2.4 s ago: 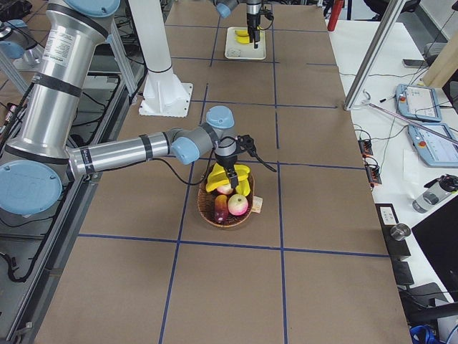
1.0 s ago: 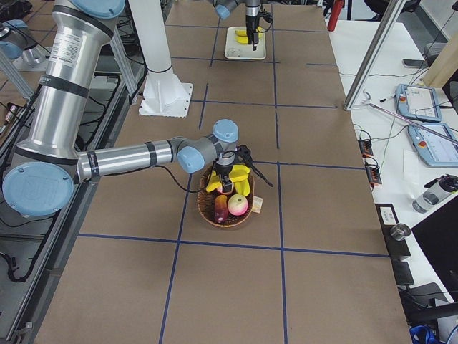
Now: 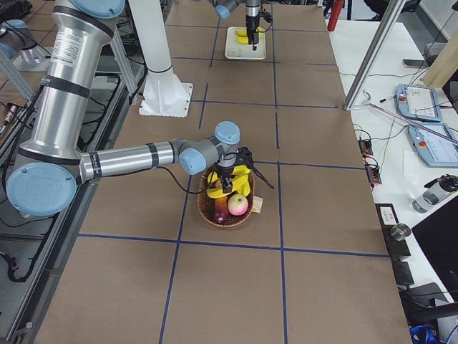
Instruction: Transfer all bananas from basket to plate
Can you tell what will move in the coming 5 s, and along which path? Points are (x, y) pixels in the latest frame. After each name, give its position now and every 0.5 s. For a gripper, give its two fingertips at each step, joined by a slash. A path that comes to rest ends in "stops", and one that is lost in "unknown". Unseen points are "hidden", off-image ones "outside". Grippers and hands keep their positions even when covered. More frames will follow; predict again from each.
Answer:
yellow banana: (228, 187) (226, 189) (226, 189) (227, 190) (228, 190) (228, 190) (227, 189) (226, 188) (224, 187) (228, 182) (236, 175)
robot's right gripper: (219, 177)/(225, 191) (219, 178)/(224, 192) (218, 180)/(223, 194) (216, 184)/(221, 198) (216, 185)/(219, 196) (215, 186)/(218, 197) stops

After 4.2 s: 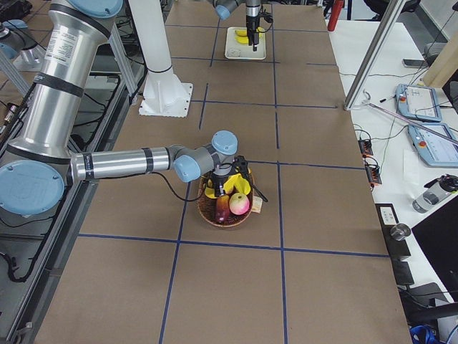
yellow banana: (223, 187) (231, 179) (239, 172) (246, 164) (246, 132) (245, 98) (243, 76) (238, 72) (233, 68) (229, 65) (228, 65)
robot's left gripper: (248, 46)/(252, 52) (248, 46)/(252, 52) (248, 46)/(252, 51) (248, 47)/(253, 52) (249, 47)/(253, 51) (253, 49)/(257, 48) (252, 51)/(255, 47) (244, 52)/(248, 44) (236, 57)/(241, 48) (232, 62)/(237, 52) (233, 62)/(238, 52)
robot's right gripper: (214, 187)/(216, 195) (214, 189)/(216, 197) (220, 186)/(222, 194) (235, 170)/(237, 178) (251, 130)/(253, 138) (244, 95)/(245, 101) (232, 72)/(232, 79) (223, 65)/(223, 71) (221, 63)/(220, 69) stops

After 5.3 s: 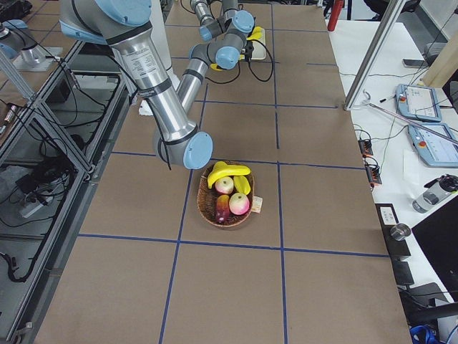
yellow banana: (227, 64) (227, 64) (226, 64) (225, 63) (224, 63) (230, 60) (238, 58) (244, 56) hidden hidden hidden
robot's left gripper: (233, 63)/(238, 53) (232, 65)/(236, 55) (230, 67)/(234, 58) (231, 66)/(234, 61) (232, 65)/(234, 61) (233, 66)/(235, 62) (243, 66)/(245, 63) (253, 53)/(256, 51) (250, 42)/(251, 42) (251, 37)/(253, 37) (255, 37)/(256, 37)
robot's right gripper: (218, 61)/(218, 67) (218, 61)/(217, 67) (217, 61)/(217, 67) (217, 61)/(216, 68) (217, 52)/(216, 70) (215, 49)/(215, 67) (217, 44)/(217, 63) (236, 53)/(235, 72) (248, 76)/(246, 94) (251, 89)/(250, 107) (252, 90)/(251, 108)

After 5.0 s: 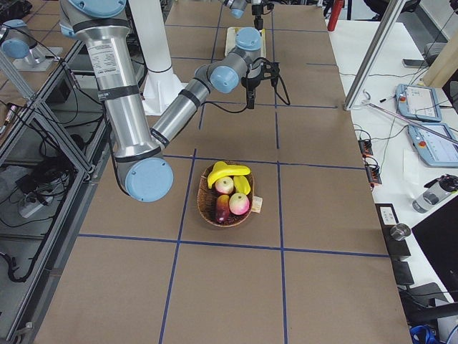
yellow banana: (228, 173) (228, 173) (228, 173) (228, 173) (228, 173) (228, 173) (228, 173) (228, 173) (233, 164) (238, 154) (244, 136)
robot's left gripper: (255, 37)/(256, 37) (254, 36)/(257, 36) (258, 31)/(261, 29) (264, 27)/(269, 24) (264, 27)/(269, 24) (264, 27)/(269, 24) (264, 27)/(269, 24) (264, 27)/(269, 24) (264, 27)/(269, 24) (265, 27)/(270, 24) (268, 28)/(274, 25)
robot's right gripper: (252, 90)/(251, 108) (252, 92)/(252, 109) (249, 110)/(250, 127) (235, 142)/(238, 160) (223, 159)/(227, 176) (218, 162)/(223, 177) (217, 164)/(222, 179) (218, 170)/(220, 176) (221, 169)/(223, 176) (227, 156)/(229, 165) (244, 113)/(245, 122)

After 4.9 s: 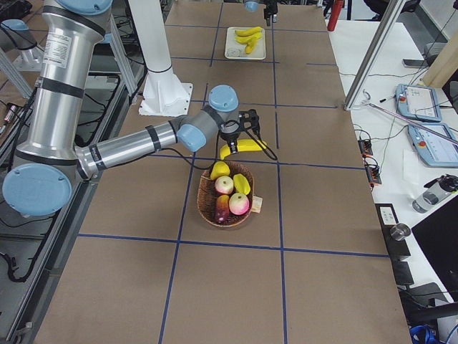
yellow banana: (243, 147) (252, 89) (248, 73) (241, 63) (237, 56) (237, 56) (238, 55) (238, 55) (242, 48) (253, 35) (252, 32)
robot's left gripper: (268, 28)/(274, 24) (265, 34)/(272, 29) (263, 47)/(272, 40) (255, 55)/(265, 46) (244, 61)/(253, 53) (236, 61)/(245, 53) (235, 61)/(242, 54) (236, 60)/(239, 57) (246, 55)/(249, 52) (255, 40)/(257, 39) (252, 30)/(254, 29)
robot's right gripper: (241, 122)/(243, 131) (243, 80)/(243, 88) (233, 59)/(233, 67) (224, 54)/(224, 61) (224, 53)/(225, 60) (225, 52)/(226, 60) (225, 51)/(226, 59) (225, 43)/(225, 60) (227, 39)/(227, 59) (232, 48)/(231, 68) (239, 58)/(237, 78)

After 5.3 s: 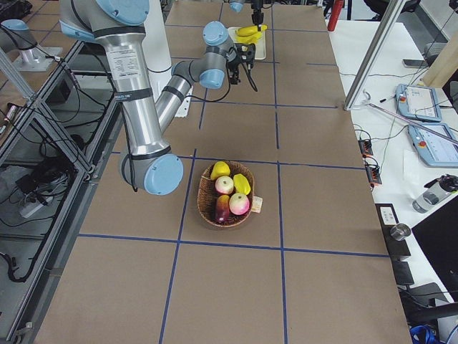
yellow banana: (252, 30) (248, 37) (245, 43) (243, 44) stops
robot's left gripper: (254, 32)/(256, 32) (252, 39)/(254, 40) (249, 39)/(253, 40) (252, 31)/(256, 31) (263, 16)/(266, 16) outside/(273, 3) outside outside outside outside outside
robot's right gripper: (241, 61)/(239, 81) (244, 66)/(241, 85) (248, 70)/(244, 89) (258, 95)/(257, 113) (271, 133)/(275, 151) (281, 174)/(289, 195) (274, 198)/(281, 222) (262, 209)/(267, 234) (256, 214)/(259, 240) (251, 218)/(250, 244) (251, 218)/(249, 245)

